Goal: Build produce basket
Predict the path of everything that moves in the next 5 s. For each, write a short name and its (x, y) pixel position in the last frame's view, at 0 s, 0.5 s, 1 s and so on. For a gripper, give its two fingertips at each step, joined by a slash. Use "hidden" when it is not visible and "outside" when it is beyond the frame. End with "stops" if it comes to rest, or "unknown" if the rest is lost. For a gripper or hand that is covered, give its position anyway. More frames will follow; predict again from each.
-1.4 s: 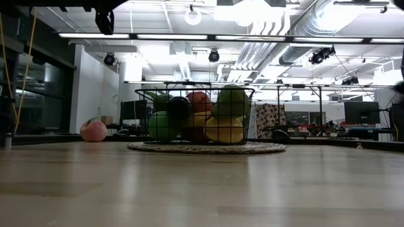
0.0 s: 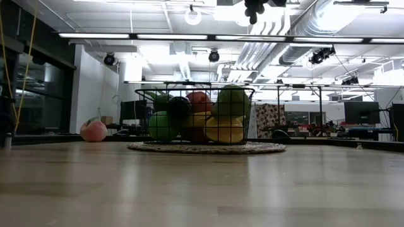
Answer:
dark grape bunch: (254, 6) (239, 32) (225, 57) (211, 83) (206, 87) stops
robot's right gripper: outside outside (209, 43)/(209, 43) (212, 85)/(212, 85) (212, 80)/(218, 86) (233, 47)/(236, 58) outside outside outside stops

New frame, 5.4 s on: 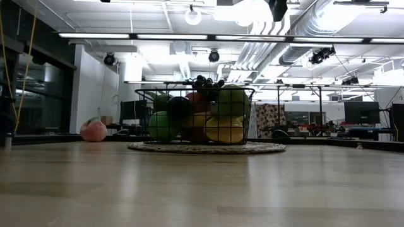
robot's left gripper: outside (119, 27)/(132, 18) (91, 88)/(109, 93) (95, 112)/(113, 119) (91, 115)/(107, 126) (88, 119)/(105, 129) (93, 125)/(104, 131) (97, 110)/(109, 115) (121, 58)/(133, 57) outside outside

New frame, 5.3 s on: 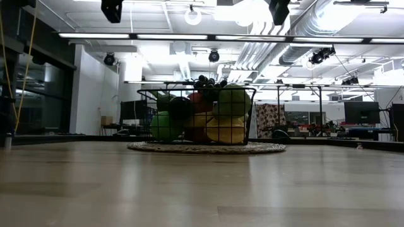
pink peach: hidden hidden (166, 25) (166, 80) (159, 93) stops
robot's left gripper: outside outside (159, 28)/(162, 19) (163, 75)/(167, 73) (155, 76)/(161, 71) (163, 2)/outside outside outside outside (93, 9)/(93, 9) (96, 46)/(96, 46)

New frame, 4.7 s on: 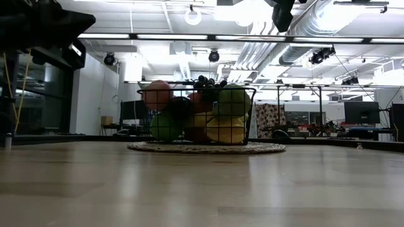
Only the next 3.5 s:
robot's left gripper: (95, 20)/(95, 20) (93, 46)/(93, 46) stops
robot's right gripper: outside outside (298, 8)/(298, 8) (335, 18)/(335, 18) (331, 51)/(331, 51) (328, 53)/(328, 53) stops

